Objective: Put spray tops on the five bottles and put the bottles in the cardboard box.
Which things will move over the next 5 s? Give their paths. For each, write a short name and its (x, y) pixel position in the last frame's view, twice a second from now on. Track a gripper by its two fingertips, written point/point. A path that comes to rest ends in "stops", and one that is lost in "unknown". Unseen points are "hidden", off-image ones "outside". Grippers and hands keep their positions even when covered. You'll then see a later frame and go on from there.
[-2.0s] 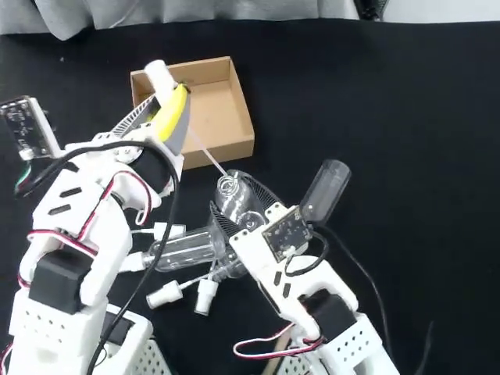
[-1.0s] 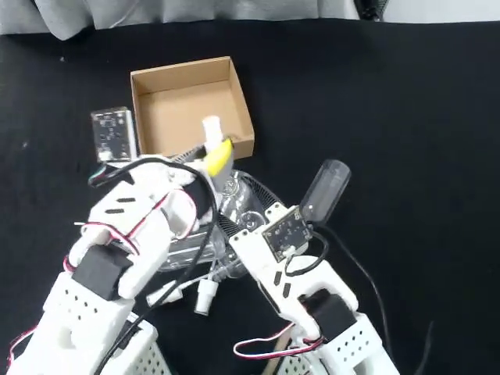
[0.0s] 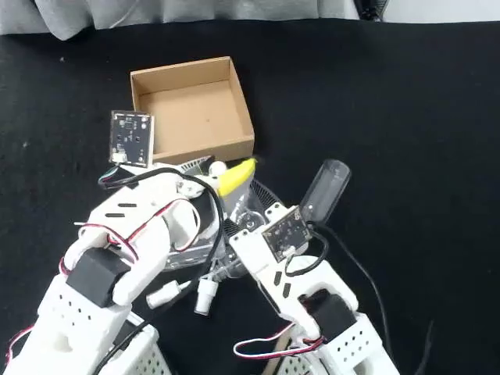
clear plastic bottle: (237, 200) (237, 200) (237, 200) (238, 201) (238, 199) (241, 195) (250, 186) (244, 156) (217, 115) (192, 92) (174, 80)
white spray top: (223, 178) (224, 180) (226, 180) (229, 180) (235, 185) (244, 190) (254, 181) (249, 148) (215, 95) (188, 68) (168, 54)
left gripper: (213, 156)/(255, 159) (175, 136)/(216, 129) (167, 137)/(207, 130) (178, 152)/(217, 151) (158, 155)/(198, 153) (115, 157)/(156, 150) (73, 189)/(107, 171) (74, 199)/(105, 179) stops
right gripper: (212, 202)/(243, 174) (211, 201)/(240, 172) (211, 201)/(238, 171) (212, 200)/(238, 171) (214, 198)/(242, 172) (218, 194)/(250, 171) (226, 185)/(260, 160) (217, 154)/(256, 128) (192, 110)/(229, 89) (170, 87)/(206, 72) (152, 74)/(187, 61)

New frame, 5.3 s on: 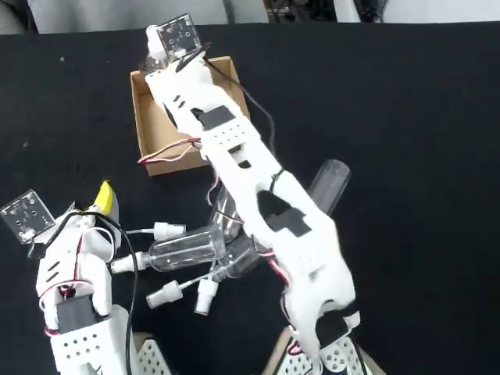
clear plastic bottle: (162, 73) (148, 79) (145, 91) (150, 88) stops
white spray top: (157, 45) (143, 52) (137, 66) (142, 57) stops
right gripper: (141, 66)/(177, 55) (128, 73)/(162, 62) (125, 85)/(160, 75) (128, 87)/(163, 77) (127, 87)/(166, 77) (132, 93)/(173, 82) (146, 102)/(180, 90) (164, 110)/(195, 96) (191, 108)/(220, 97) (219, 109)/(245, 100) (227, 116)/(253, 108)

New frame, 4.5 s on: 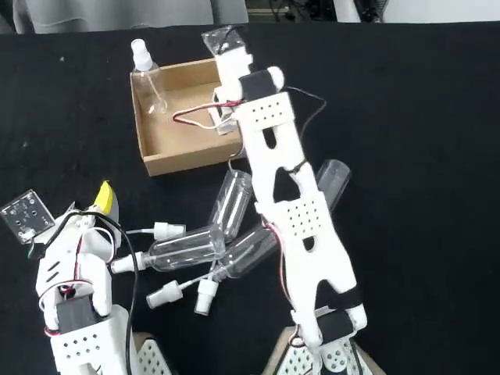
clear plastic bottle: (150, 90) (150, 90) (152, 89) (160, 94) (170, 97) (174, 98) stops
white spray top: (142, 59) (143, 59) (145, 58) (156, 61) (166, 65) stops
cardboard box: (192, 116) (192, 116) (192, 116) (203, 119) (212, 123) (215, 126) stops
right gripper: (219, 109)/(245, 100) (227, 116)/(253, 108) (230, 116)/(256, 109) (255, 117)/(281, 112) (266, 118)/(292, 114) (273, 117)/(299, 112) (285, 130)/(316, 119) (311, 158)/(336, 138) (333, 185)/(341, 156) (341, 207)/(332, 171) (337, 219)/(323, 180)

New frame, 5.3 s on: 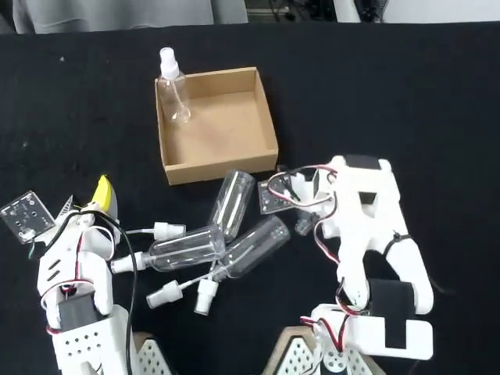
clear plastic bottle: (323, 195) (325, 198) (327, 201) (329, 204) (330, 204) (330, 204) (331, 206) (334, 218) (337, 233) (341, 239) (339, 221)
right gripper: (336, 220)/(320, 183) (335, 220)/(319, 184) (332, 222)/(318, 187) (326, 223)/(327, 188) (326, 223)/(328, 187) (329, 223)/(324, 188) (332, 225)/(323, 190) (334, 236)/(328, 202) (336, 250)/(334, 216) (338, 255)/(340, 221) (329, 236)/(343, 205)

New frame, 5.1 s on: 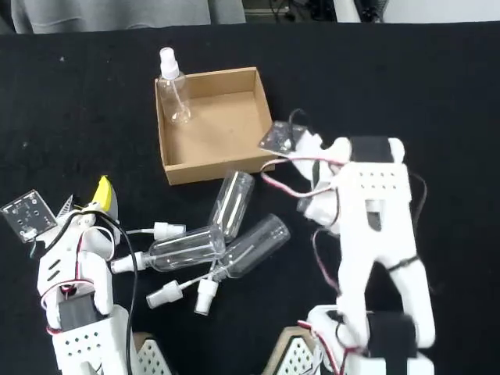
clear plastic bottle: (338, 217) (308, 205) (300, 192) (313, 185) (331, 178) (334, 175) stops
clear plastic bottle: (185, 249) (185, 249) (185, 249) (185, 249) (185, 249) (185, 249) (185, 249) (185, 249) (185, 249) (183, 269) (180, 293)
white spray top: (207, 290) (207, 290) (207, 290) (207, 290) (207, 290) (207, 290) (207, 290) (207, 290) (207, 290) (211, 300) (216, 312)
clear plastic bottle: (252, 248) (252, 248) (252, 248) (252, 248) (252, 248) (252, 248) (252, 248) (252, 248) (252, 248) (257, 254) (262, 261)
white spray top: (172, 291) (172, 291) (172, 291) (172, 291) (172, 291) (172, 291) (172, 291) (172, 291) (172, 291) (174, 305) (177, 322)
left gripper: (73, 195)/(104, 176) (73, 195)/(104, 176) (76, 201)/(108, 183) (79, 203)/(114, 188) (83, 204)/(122, 193) (93, 217)/(134, 206) (103, 237)/(142, 219) (105, 253)/(143, 230) (107, 269)/(144, 242) (109, 274)/(137, 250) (111, 275)/(129, 257)
right gripper: (327, 231)/(343, 201) (292, 216)/(317, 191) (278, 200)/(313, 178) (290, 185)/(328, 173) (310, 171)/(348, 168) (314, 168)/(352, 166) stops

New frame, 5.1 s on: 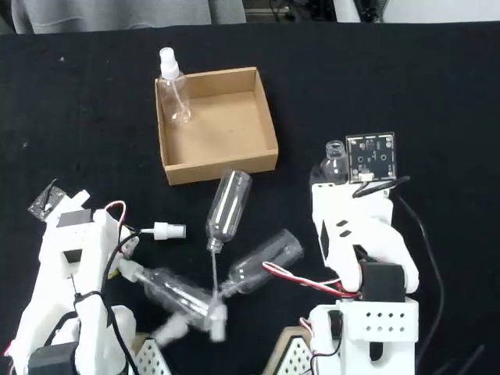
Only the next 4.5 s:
clear plastic bottle: (334, 175) (334, 175) (334, 175) (334, 175) (333, 176) (329, 178) (322, 179) (317, 180) (298, 183) (274, 198)
clear plastic bottle: (180, 298) (170, 287) (166, 280) (168, 277) stops
white spray top: (132, 271) (116, 248) (101, 224) (82, 199) (64, 177) (52, 161) (42, 153) (37, 148) (39, 155) (47, 158)
white spray top: (177, 326) (184, 334) (188, 339) stops
left gripper: (112, 276)/(127, 259) (98, 250)/(111, 235) (84, 224)/(97, 210) (67, 196)/(80, 182) (45, 170)/(56, 156) (28, 152)/(33, 137) (11, 146)/(12, 128) (3, 144)/(3, 128) (6, 155)/(6, 141) (14, 158)/(15, 144)
right gripper: (314, 168)/(352, 166) (314, 168)/(352, 166) (314, 168)/(352, 166) (314, 168)/(352, 166) (313, 169)/(350, 166) (308, 172)/(346, 168) (301, 174)/(338, 168) (295, 175)/(333, 168) (276, 179)/(312, 166) (251, 193)/(286, 174)

